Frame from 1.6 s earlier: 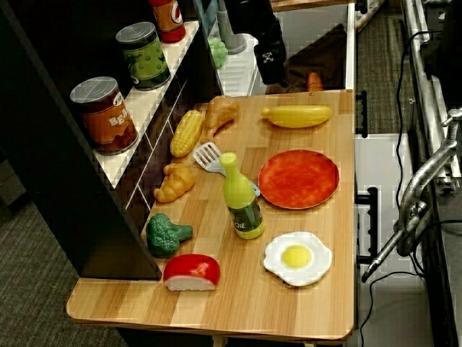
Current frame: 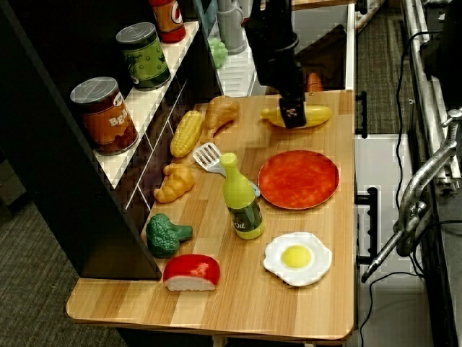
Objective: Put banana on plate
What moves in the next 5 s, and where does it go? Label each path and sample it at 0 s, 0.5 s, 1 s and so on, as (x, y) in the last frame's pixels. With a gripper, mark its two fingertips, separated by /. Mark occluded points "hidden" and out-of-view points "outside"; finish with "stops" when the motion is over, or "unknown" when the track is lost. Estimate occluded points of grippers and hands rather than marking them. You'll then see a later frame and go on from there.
yellow toy banana: (297, 116) (297, 116) (297, 116) (297, 116) (297, 116) (291, 108) (286, 100) (290, 113) (300, 139) (303, 168) (303, 174)
black robot gripper: (295, 127)/(293, 97) (292, 121)/(290, 96) (293, 120)/(291, 96) (302, 124)/(300, 100) (311, 128)/(308, 103) (307, 123)/(304, 97) (302, 119)/(299, 91) (306, 133)/(303, 104) (315, 160)/(311, 129) (315, 162)/(310, 126) (315, 162)/(310, 126)

